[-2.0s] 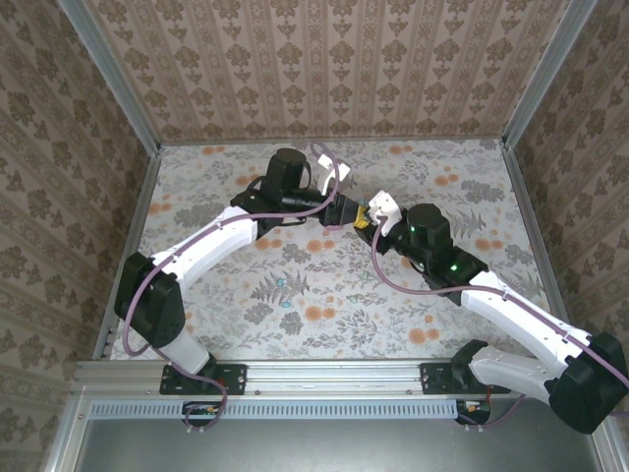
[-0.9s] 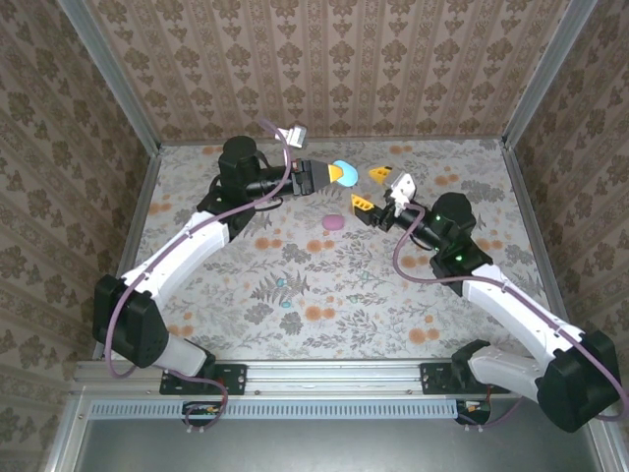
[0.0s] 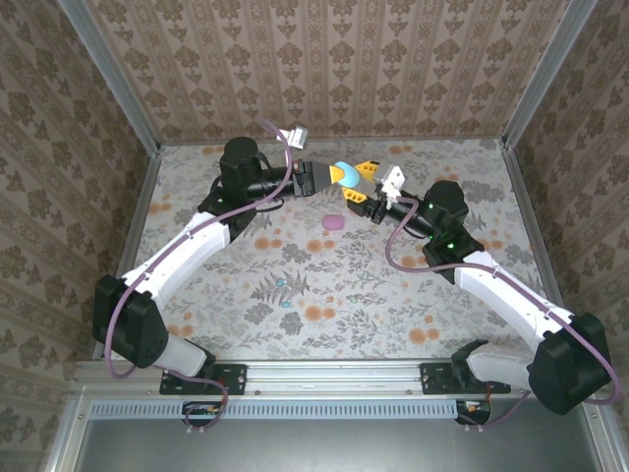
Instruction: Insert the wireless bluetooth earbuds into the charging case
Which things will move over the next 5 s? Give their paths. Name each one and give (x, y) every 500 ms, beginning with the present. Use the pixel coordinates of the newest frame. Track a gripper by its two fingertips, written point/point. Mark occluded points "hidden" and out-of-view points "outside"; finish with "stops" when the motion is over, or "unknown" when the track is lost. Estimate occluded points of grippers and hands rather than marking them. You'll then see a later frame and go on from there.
blue charging case: (346, 175) (345, 174) (346, 182) (340, 192) (334, 202) (329, 209) stops
robot's left gripper: (341, 176)/(343, 175) (341, 175)/(343, 174) (338, 178)/(345, 179) (311, 190)/(318, 216) (320, 203)/(321, 230) (324, 204)/(325, 226) (326, 205)/(327, 224) stops
robot's right gripper: (343, 187)/(355, 169) (342, 185)/(354, 168) (342, 192)/(350, 179) (339, 205)/(343, 194) (336, 216)/(338, 204) stops

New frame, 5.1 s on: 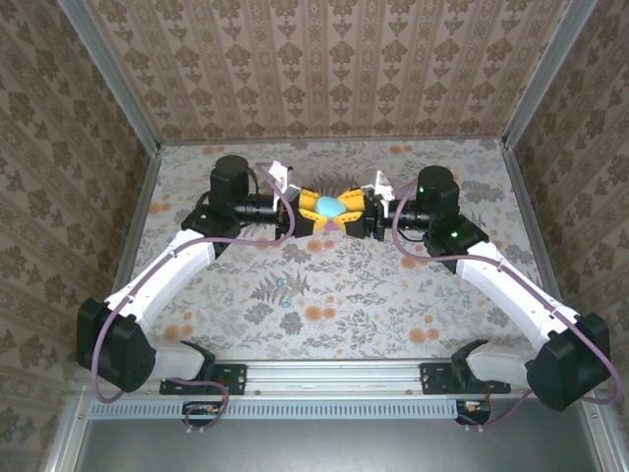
blue charging case: (330, 206) (329, 206) (328, 206) (329, 206) (328, 197) (323, 188) stops
robot's left gripper: (327, 208)/(328, 221) (327, 207)/(328, 223) (327, 207)/(328, 223) (327, 209)/(328, 221) (326, 197)/(329, 207) (321, 190)/(326, 198) (321, 188)/(326, 197) (321, 188)/(326, 197) (325, 191)/(329, 200) stops
robot's right gripper: (334, 217)/(336, 204) (333, 217)/(336, 204) (332, 217)/(335, 204) (332, 219)/(336, 201) (338, 201)/(351, 182) (336, 189)/(348, 187) (328, 194)/(341, 192) (330, 190)/(343, 188) (329, 183)/(343, 180) (334, 198)/(348, 190) (334, 194)/(348, 188)

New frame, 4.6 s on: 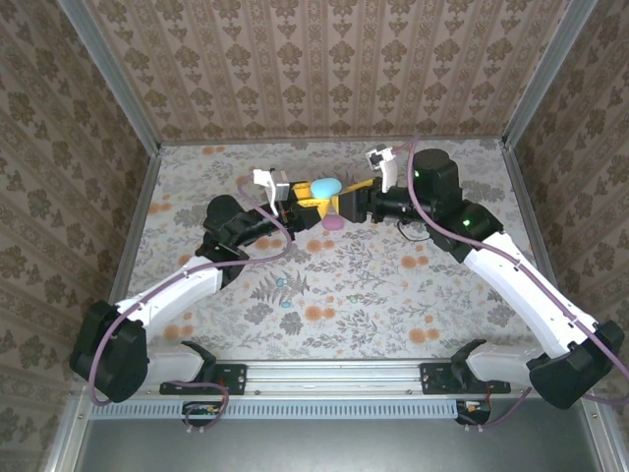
blue charging case: (325, 189) (325, 188) (325, 188) (317, 182) (313, 184) (306, 183) (268, 180) (249, 184) stops
robot's left gripper: (324, 191)/(328, 200) (324, 193)/(329, 202) (326, 195)/(330, 204) (317, 190)/(322, 198) (311, 192)/(316, 201) (308, 192)/(313, 200) (268, 187)/(275, 194) (247, 193)/(256, 201) stops
robot's right gripper: (333, 199)/(347, 191) (334, 191)/(348, 184) (332, 178)/(347, 175) (363, 173)/(378, 170) (384, 230)/(395, 235) (371, 241)/(381, 245) (312, 260)/(322, 263) (271, 255)/(280, 255) (269, 272)/(278, 271) (273, 282)/(282, 280) (279, 284)/(285, 282)

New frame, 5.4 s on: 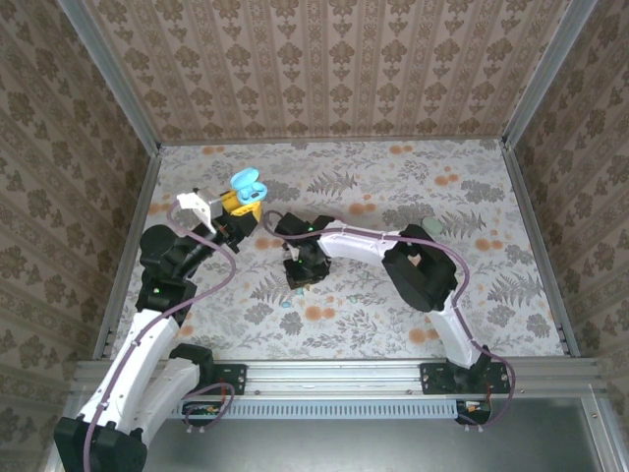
blue charging case: (249, 187) (253, 186) (257, 185) (259, 185) (261, 185) stops
blue earbud: (300, 291) (325, 293) (328, 294) (324, 297) (319, 300) hidden hidden (329, 302) stops
robot's left gripper: (249, 194)/(257, 201) (252, 194)/(261, 201) (257, 194)/(265, 201) (260, 194)/(268, 201) stops
robot's right gripper: (296, 286)/(303, 284) (325, 287)/(333, 287) (324, 289)/(333, 289) (323, 291)/(333, 292) (317, 295)/(327, 296) (313, 302)/(323, 301) (313, 305)/(325, 301) (327, 297)/(337, 295) (329, 291)/(340, 291) (328, 299)/(340, 301) (319, 300)/(332, 302)

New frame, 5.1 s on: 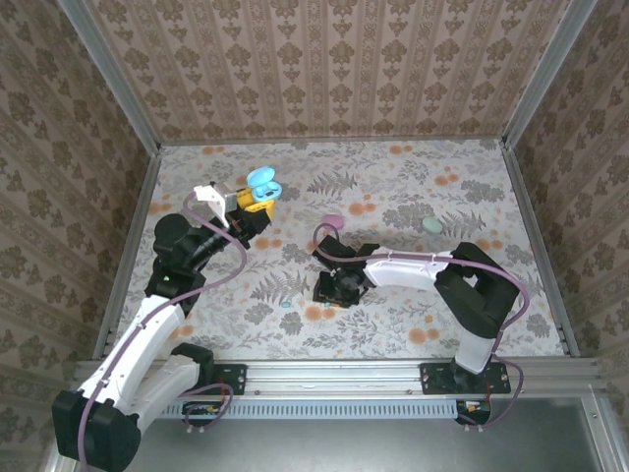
blue earbud: (327, 304) hidden hidden (314, 301) (315, 301) (315, 301) (316, 301) hidden (330, 306) stops
robot's right gripper: (319, 300)/(331, 303) (319, 304)/(331, 307) (316, 299)/(327, 302) (311, 296)/(321, 298) (306, 295)/(317, 296) (306, 293)/(318, 292) (306, 300)/(317, 298) (310, 303)/(319, 301) (336, 299)/(346, 300) (334, 302)/(346, 304) (323, 304)/(334, 305)

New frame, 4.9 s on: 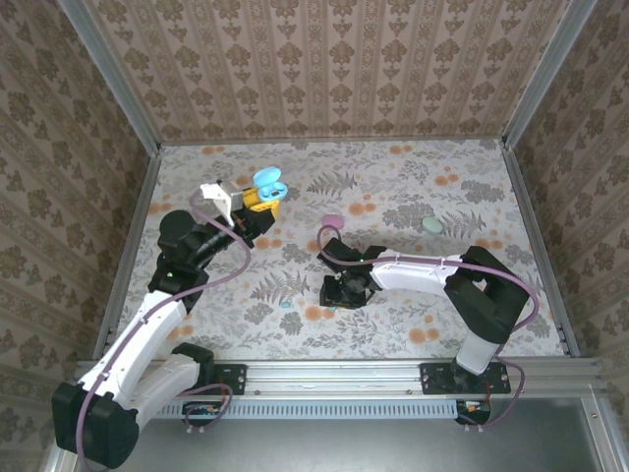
blue charging case: (270, 184) (271, 185) (271, 185) (264, 182) (255, 179) (246, 176) stops
blue earbud: (332, 309) (328, 318) (331, 323) hidden hidden hidden hidden hidden hidden (338, 290) (341, 291)
robot's left gripper: (269, 193)/(277, 200) (270, 193)/(277, 201) (270, 193)/(277, 201) (270, 193)/(277, 201) (250, 186)/(259, 192) stops
robot's right gripper: (326, 304)/(337, 305) (318, 312)/(329, 312) (325, 318)/(335, 318) (318, 315)/(328, 309) (328, 329)/(330, 316) (326, 329)/(325, 317) (330, 329)/(328, 319) (332, 316)/(333, 310) (335, 293)/(341, 289) (335, 289)/(345, 287) (338, 288)/(348, 287)

